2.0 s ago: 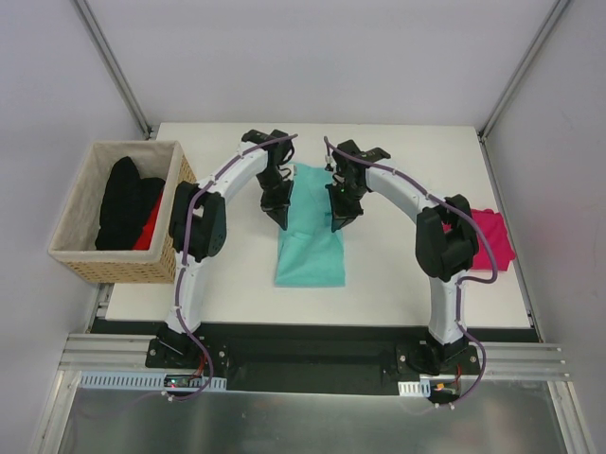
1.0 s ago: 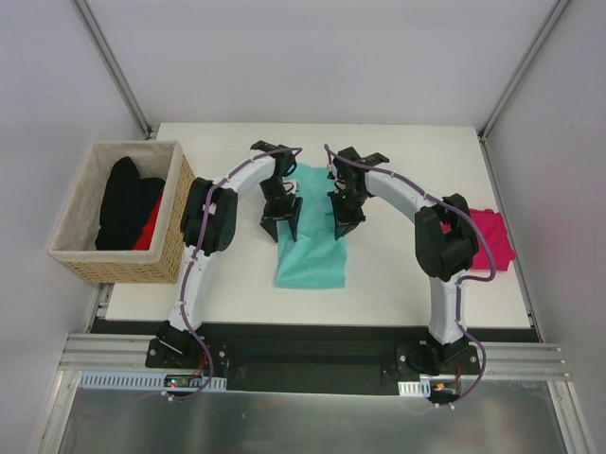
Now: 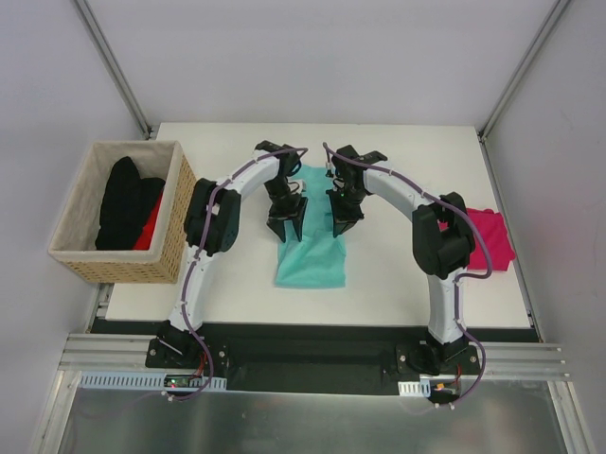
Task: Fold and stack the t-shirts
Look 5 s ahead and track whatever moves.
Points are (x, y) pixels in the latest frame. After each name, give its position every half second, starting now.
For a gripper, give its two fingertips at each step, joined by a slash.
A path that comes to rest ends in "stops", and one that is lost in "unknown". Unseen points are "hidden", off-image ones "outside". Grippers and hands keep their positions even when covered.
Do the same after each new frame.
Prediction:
robot's left gripper: (287, 241)/(301, 240) (293, 243)/(298, 243) (296, 241)/(297, 241) (295, 232)/(295, 232) (289, 224)/(290, 224) (281, 220)/(282, 220) (282, 221)/(283, 221) (270, 219)/(285, 216) (269, 213)/(284, 210) (269, 245)/(286, 244) (266, 251)/(283, 250)
robot's right gripper: (336, 235)/(336, 235) (337, 235)/(337, 235) (338, 235)/(338, 235) (337, 227)/(337, 227) (337, 213)/(337, 213) (333, 213)/(333, 213) (335, 213)/(335, 213) (333, 204)/(341, 204) (352, 194)/(361, 194) (354, 238)/(364, 237) (350, 241)/(360, 240)

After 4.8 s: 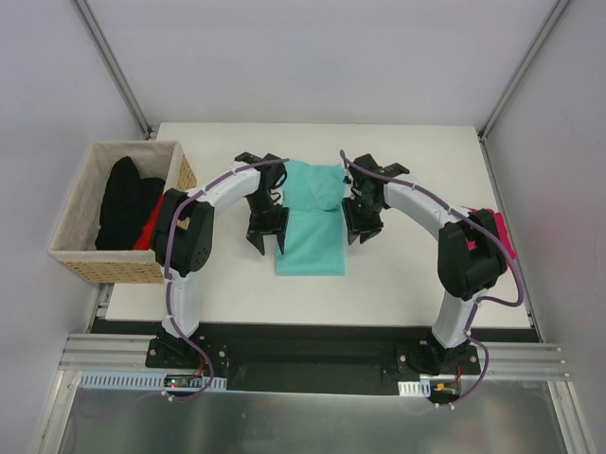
robot's left gripper: (266, 254)/(283, 253) (270, 242)/(286, 241) (270, 240)/(286, 239) (266, 256)/(283, 255) (268, 266)/(285, 265) (273, 267)/(290, 267) (274, 270)/(291, 270) (272, 276)/(288, 276) (273, 277)/(288, 277) (275, 278)/(291, 278) (277, 275)/(294, 275)
robot's right gripper: (350, 243)/(360, 242) (350, 239)/(359, 237) (349, 235)/(359, 234) (349, 254)/(359, 253) (342, 262)/(351, 261) (339, 266)/(348, 264) (336, 265)/(345, 264) (334, 265)/(343, 264) (332, 268)/(341, 266) (332, 269)/(350, 267) (334, 271)/(352, 270)

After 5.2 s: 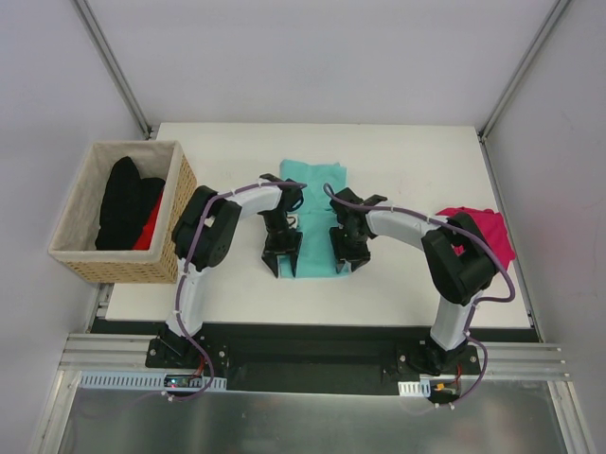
teal t-shirt: (312, 219) (314, 221) (311, 221) (307, 227) (301, 237) (298, 233) (296, 220) (297, 205) (297, 201) (296, 205) (295, 208)
robot's left gripper: (280, 276)/(294, 275) (289, 278)/(290, 278) (287, 279)/(287, 279) (283, 283)/(284, 283) (282, 294)/(283, 294) (281, 288)/(282, 288) (283, 262)/(284, 262) (272, 234)/(273, 234) (272, 237)/(272, 237) (267, 249)/(268, 249) (261, 255)/(270, 256)
robot's right gripper: (338, 271)/(350, 270) (342, 273)/(342, 273) (340, 272)/(340, 272) (333, 279)/(333, 279) (331, 279)/(331, 279) (331, 275)/(331, 275) (328, 243)/(328, 243) (329, 218)/(329, 218) (329, 221)/(329, 221) (326, 227)/(326, 227) (328, 230)/(328, 230)

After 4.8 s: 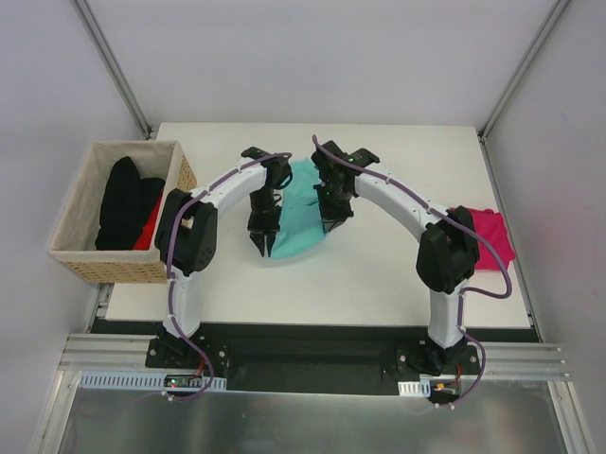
robot's left gripper: (264, 255)/(268, 255) (257, 260)/(266, 261) (254, 255)/(262, 255) (256, 251)/(264, 251) (255, 251)/(263, 250) (258, 245)/(266, 244) (274, 246)/(282, 245) (275, 256)/(284, 254) (278, 262)/(287, 261) (267, 238)/(276, 237) (266, 235)/(275, 234)
robot's right gripper: (326, 231)/(326, 231) (328, 230)/(328, 230) (329, 230)/(329, 230) (327, 225)/(327, 225) (325, 216)/(325, 216) (321, 207)/(321, 207) stops

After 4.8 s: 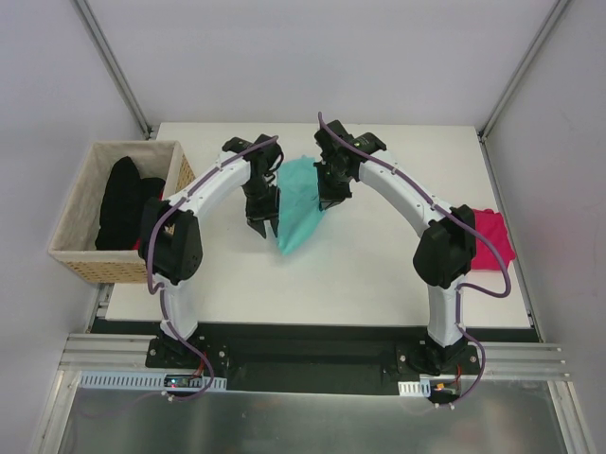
robot's left gripper: (266, 236)/(276, 235) (265, 226)/(273, 225) (268, 232)/(277, 231) (279, 239)/(287, 238) (269, 237)/(278, 236) (262, 242)/(272, 240) (275, 252)/(285, 251) (280, 253)/(294, 254) (271, 252)/(284, 254) (276, 243)/(289, 243) (276, 241)/(288, 235)
robot's right gripper: (323, 208)/(323, 208) (323, 208)/(323, 208) (322, 207)/(322, 207) (321, 200)/(321, 200) (322, 200)/(322, 200) (325, 199)/(325, 199) stops

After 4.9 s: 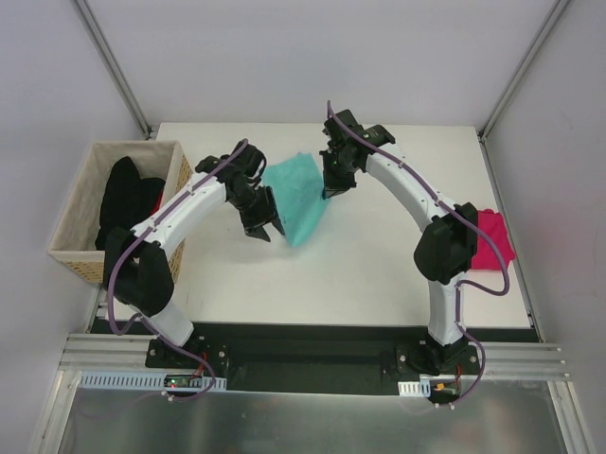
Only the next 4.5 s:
robot's left gripper: (271, 239)/(284, 233) (294, 249)/(302, 240) (294, 247)/(302, 237) (291, 253)/(299, 243) (293, 251)/(300, 242) (294, 245)/(300, 237) (297, 242)/(297, 242) (298, 237)/(298, 236) (285, 229)/(285, 229) (271, 224)/(272, 223)
robot's right gripper: (326, 196)/(326, 196) (326, 197)/(326, 197) (329, 200)/(329, 200) (329, 199)/(329, 199) (328, 196)/(328, 196) (329, 197)/(329, 197) (328, 196)/(328, 196) (329, 196)/(329, 196) (333, 201)/(333, 201) (326, 209)/(326, 209)

